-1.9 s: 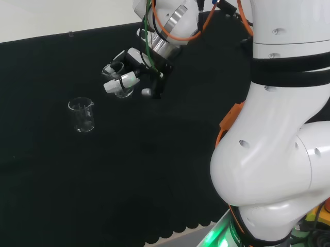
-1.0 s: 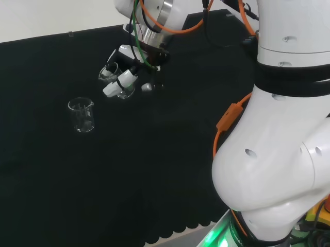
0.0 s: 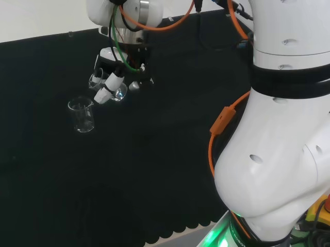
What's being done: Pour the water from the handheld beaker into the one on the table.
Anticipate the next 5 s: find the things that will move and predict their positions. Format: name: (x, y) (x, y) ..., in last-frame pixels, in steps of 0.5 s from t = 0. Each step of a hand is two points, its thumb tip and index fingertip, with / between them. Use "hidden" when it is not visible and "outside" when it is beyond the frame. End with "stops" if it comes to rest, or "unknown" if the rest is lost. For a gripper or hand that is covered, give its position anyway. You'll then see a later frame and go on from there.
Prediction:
clear glass beaker: (108, 86) (105, 89) (102, 91) (102, 92) (101, 92) stops
black and white robot hand: (98, 100)/(94, 82) (96, 103)/(92, 85) (94, 108)/(91, 88) (95, 108)/(91, 89) (94, 109)/(90, 89) (95, 109)/(90, 90) (94, 110)/(89, 90) (94, 110)/(89, 90) (94, 110)/(89, 90) (96, 108)/(90, 89) (96, 108)/(91, 88)

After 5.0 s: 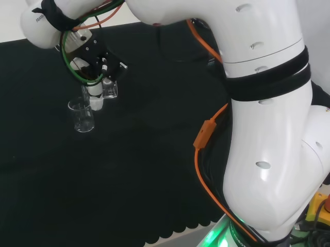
clear glass beaker: (100, 90) (98, 90) (94, 91) (93, 91) (93, 91) (94, 91) (93, 90) stops
black and white robot hand: (96, 108)/(91, 88) (96, 109)/(90, 89) (92, 110)/(86, 90) stops

